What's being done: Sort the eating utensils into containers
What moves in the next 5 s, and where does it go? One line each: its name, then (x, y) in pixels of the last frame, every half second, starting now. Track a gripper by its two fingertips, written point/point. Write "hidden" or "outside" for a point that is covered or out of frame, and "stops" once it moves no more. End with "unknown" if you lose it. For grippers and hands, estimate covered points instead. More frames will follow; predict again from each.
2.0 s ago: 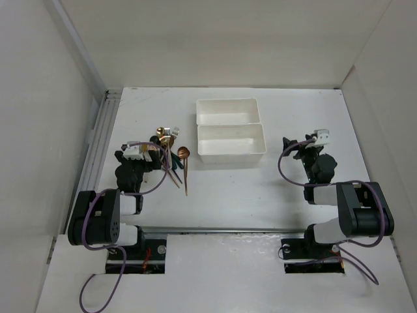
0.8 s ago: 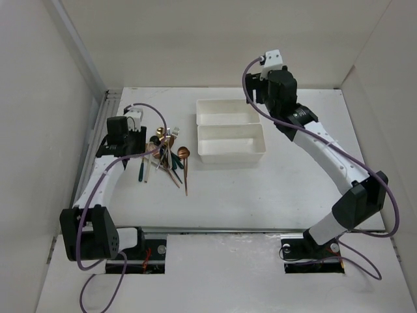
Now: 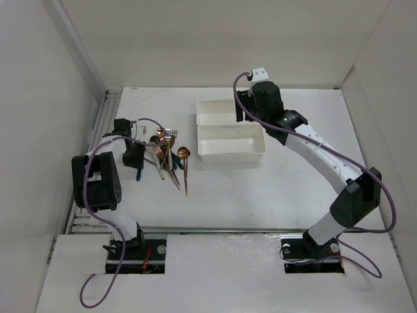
gold spoon with green handle: (141, 162) (129, 154) hidden (172, 99) (225, 133) (233, 151) stops
white fork: (156, 162) (156, 162) (157, 162) (160, 155) (161, 154) hidden (161, 154) stops
silver spoon: (160, 150) (160, 150) (155, 138) (153, 132) stops
robot's left gripper: (138, 167)/(143, 167) (128, 163)/(131, 163) (128, 128)/(131, 130) (151, 104)/(153, 106) (219, 135)/(219, 138) (224, 126)/(227, 144) (151, 96)/(158, 97) (147, 163)/(157, 159) (151, 164)/(154, 163) stops
robot's right gripper: (237, 109)/(256, 105) (240, 106)/(259, 101) (242, 98)/(262, 94) (242, 97)/(262, 93) (277, 84)/(297, 87) (272, 92)/(293, 94) (243, 108)/(263, 106) (235, 114)/(256, 112) (241, 111)/(262, 110) (242, 109)/(264, 108) (241, 105)/(263, 104)

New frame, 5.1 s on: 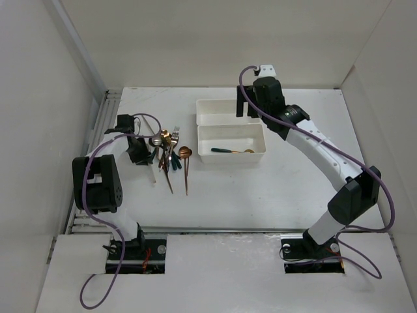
beige spoon: (149, 164) (145, 168) (144, 168) (142, 166) (130, 149) hidden (226, 144) stops
robot's left gripper: (149, 163)/(152, 162) (144, 164)/(147, 162) (143, 164)/(145, 162) (142, 165)/(144, 165) (132, 105)/(134, 105) (229, 129)/(230, 132) (222, 108)/(236, 127) (169, 135)/(180, 137) (179, 170)/(189, 171) (180, 168)/(182, 168) (177, 163)/(180, 163)
robot's right gripper: (239, 106)/(263, 104) (269, 114)/(284, 118) (300, 115)/(316, 126) (303, 118)/(318, 128) (301, 117)/(317, 127) (300, 114)/(316, 123) (295, 112)/(315, 120) (290, 121)/(309, 130) (289, 127)/(309, 136) (296, 125)/(317, 135) (298, 126)/(319, 136)

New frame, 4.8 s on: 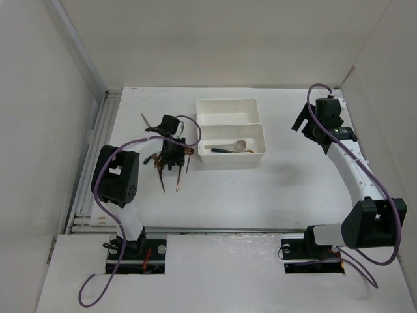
gold fork with green handle: hidden (175, 139) (175, 127) (186, 106) (223, 90) (225, 106) (223, 115) stops
robot's left gripper: (175, 164)/(183, 164) (176, 163)/(179, 163) (173, 148)/(176, 148) (173, 138)/(175, 139) (199, 97)/(201, 99) (217, 106)/(217, 109) (211, 97)/(215, 112) (139, 62)/(151, 66) (143, 143)/(150, 143) (150, 151)/(156, 152) (150, 161)/(155, 163)
robot's right gripper: (297, 126)/(318, 136) (299, 124)/(319, 134) (299, 119)/(320, 129) (298, 118)/(319, 128) (292, 107)/(313, 115) (292, 108)/(313, 113) (292, 108)/(314, 113) (274, 110)/(296, 113) (260, 115)/(281, 116) (260, 117)/(282, 118) (264, 117)/(286, 119)

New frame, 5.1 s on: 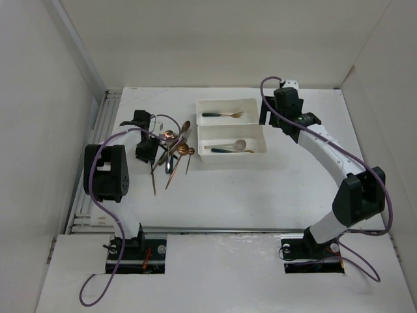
copper fork: (152, 172) (152, 172) (150, 171) (160, 114) (192, 117) (224, 119) (231, 120) stops
robot's left gripper: (149, 162)/(154, 163) (148, 168)/(155, 169) (151, 171)/(153, 171) (161, 113)/(163, 114) (218, 99)/(218, 101) (228, 100)/(232, 108) (170, 102)/(177, 104) (170, 154)/(175, 155) (166, 153)/(171, 153) (161, 154)/(166, 155) (163, 155)/(165, 155)
robot's right gripper: (264, 117)/(287, 119) (266, 119)/(288, 121) (269, 120)/(291, 122) (267, 115)/(290, 117) (279, 106)/(302, 110) (281, 108)/(304, 112) (279, 110)/(301, 114) (267, 116)/(290, 118) (273, 116)/(296, 119) stops

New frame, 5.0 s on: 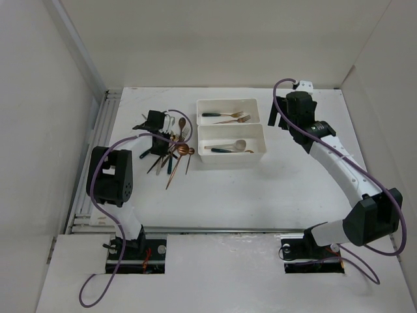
white fork: (164, 156) (160, 141) (194, 130) (229, 119) stops
gold spoon with green handle: (157, 145) (157, 145) hidden hidden (157, 145) (157, 144) (156, 143) (150, 145) (163, 129) (186, 116) (204, 130)
robot's left gripper: (163, 155)/(165, 155) (160, 139)/(161, 140) (191, 96)/(192, 97) (220, 101)/(226, 115) (179, 89)/(187, 94) (141, 139)/(150, 143) (149, 146)/(152, 148) (143, 147)/(145, 149) (142, 127)/(143, 129) (179, 120)/(180, 122) (212, 122)/(217, 139)
robot's right gripper: (274, 116)/(297, 119) (273, 117)/(296, 120) (275, 112)/(298, 115) (284, 107)/(307, 111) (273, 109)/(296, 111) (253, 114)/(276, 114) (255, 115)/(278, 116) (255, 115)/(278, 116) (256, 113)/(279, 114) (267, 106)/(290, 110) (277, 105)/(300, 110)

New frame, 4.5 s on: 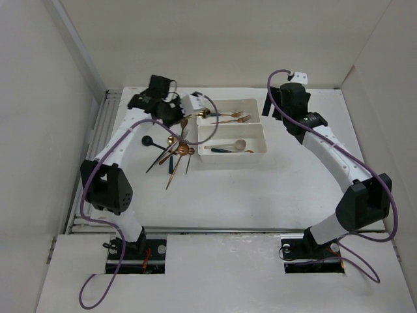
gold spoon with green handle: (189, 116) (205, 130) (221, 144) (225, 148) stops
silver spoon: hidden hidden (155, 110) (155, 110) (153, 111) (150, 126) (152, 127) (152, 125) (148, 118) (191, 111) (227, 124)
robot's left gripper: (180, 120)/(181, 122) (212, 122)/(217, 139) (156, 70)/(171, 83) (144, 97)/(161, 105) (135, 96)/(150, 104) (131, 119)/(141, 128) (137, 114)/(150, 123) (148, 128)/(151, 130) (146, 123)/(147, 124) (173, 100)/(173, 101) (221, 125)/(221, 127)
robot's right gripper: (268, 106)/(290, 110) (277, 105)/(300, 110) (269, 108)/(291, 110) (264, 104)/(286, 106) (264, 107)/(286, 109) (254, 111)/(277, 113) (255, 119)/(278, 120) (257, 120)/(281, 121) (256, 118)/(279, 118) (259, 113)/(282, 115) (279, 104)/(303, 111)

